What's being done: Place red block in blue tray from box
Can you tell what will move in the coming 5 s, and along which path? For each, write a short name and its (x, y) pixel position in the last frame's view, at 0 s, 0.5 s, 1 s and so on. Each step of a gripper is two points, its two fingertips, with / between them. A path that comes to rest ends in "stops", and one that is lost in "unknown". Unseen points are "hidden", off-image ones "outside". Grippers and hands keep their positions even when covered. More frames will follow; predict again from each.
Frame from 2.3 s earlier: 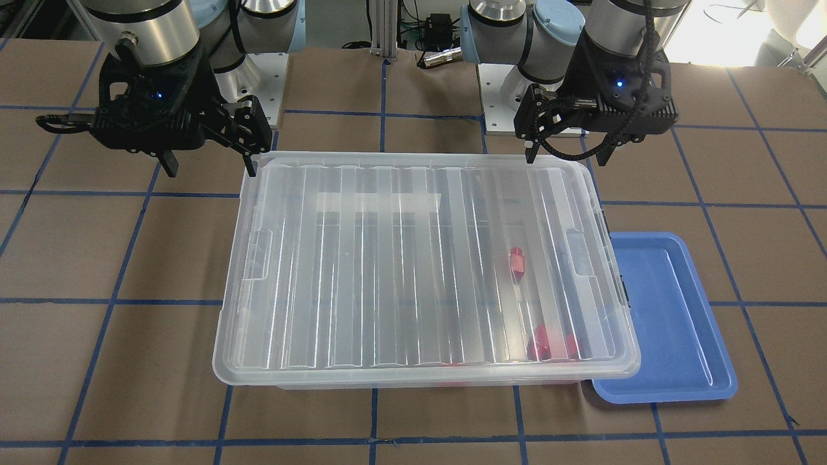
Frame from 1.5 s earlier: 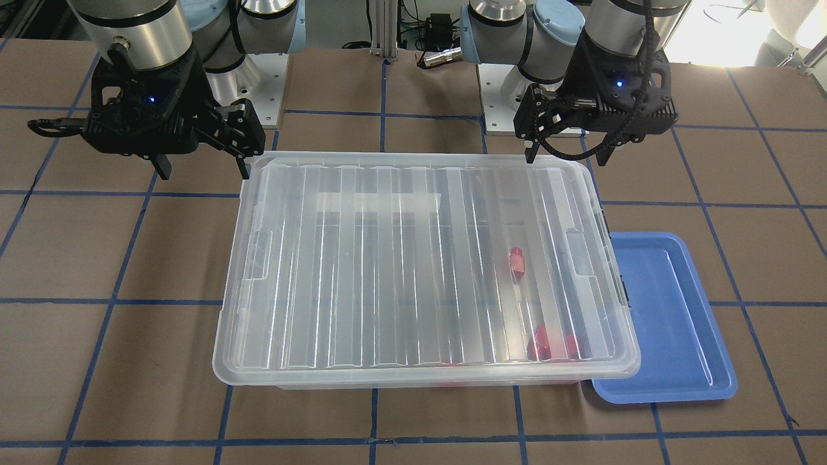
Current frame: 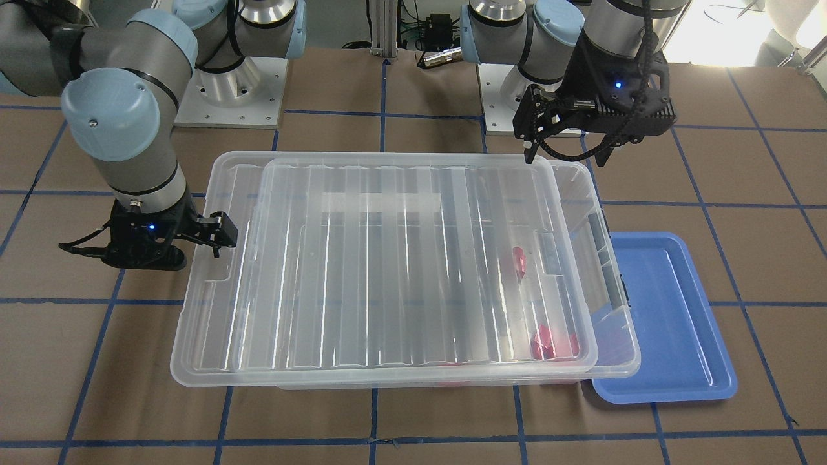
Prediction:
clear plastic box lid: (382, 266) (351, 266) (319, 265) (300, 265) (288, 265) (279, 265) stops
robot's left gripper: (595, 163)/(530, 160) (593, 163)/(529, 160) (592, 164)/(528, 161) (591, 164)/(527, 161) (591, 165)/(527, 161) (591, 166)/(527, 162) (583, 182)/(523, 179) (562, 230)/(511, 229) (548, 243)/(501, 242) (540, 245)/(495, 245) (536, 250)/(493, 249)
robot's right gripper: (218, 252)/(159, 250) (175, 253)/(115, 250) (141, 252)/(80, 244) (119, 251)/(59, 240) (103, 250)/(44, 237) (114, 247)/(51, 237) (195, 197)/(123, 198) (218, 168)/(145, 169) stops

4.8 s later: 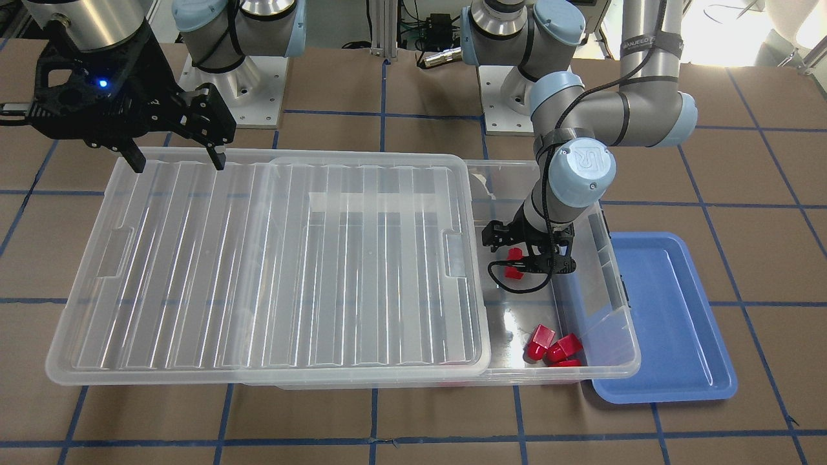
clear plastic box lid: (279, 265) (279, 265) (279, 265) (279, 265) (279, 265) (279, 265) (279, 265) (289, 265) (320, 265) (352, 266) (382, 266)
red block: (516, 264) (516, 264) (517, 265) (521, 269) (542, 259) (584, 252) (634, 275) (665, 292) (656, 296) (646, 300) (646, 300)
robot's left gripper: (537, 248)/(493, 247) (536, 256)/(493, 255) (531, 263)/(495, 262) (522, 268)/(505, 267) (542, 263)/(524, 262) (612, 239)/(591, 239) (683, 267)/(665, 265) (663, 293)/(646, 291) (666, 299)/(640, 297) (709, 291)/(661, 285) (697, 258)/(640, 251)
robot's right gripper: (219, 165)/(146, 167) (219, 165)/(146, 167) (219, 165)/(146, 167) (217, 167)/(144, 169) (194, 172)/(120, 173) (58, 183)/outside (43, 221)/outside (81, 241)/(21, 246) (104, 244)/(45, 249) (158, 249)/(99, 251) (215, 250)/(157, 252)

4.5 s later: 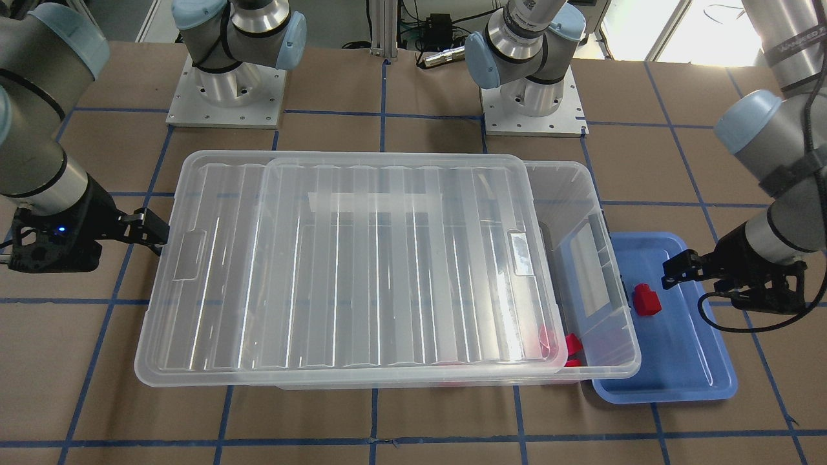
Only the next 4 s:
clear plastic box lid: (353, 266) (383, 266) (414, 266) (424, 266) stops
robot's left gripper: (710, 290)/(662, 285) (695, 256)/(638, 250) (598, 213)/(535, 209) (584, 187)/(519, 184) (605, 176)/(541, 175) stops
robot's right gripper: (160, 249)/(101, 251) (216, 250)/(158, 252) (226, 252)/(165, 254) (228, 213)/(158, 214) (247, 181)/(175, 181) stops

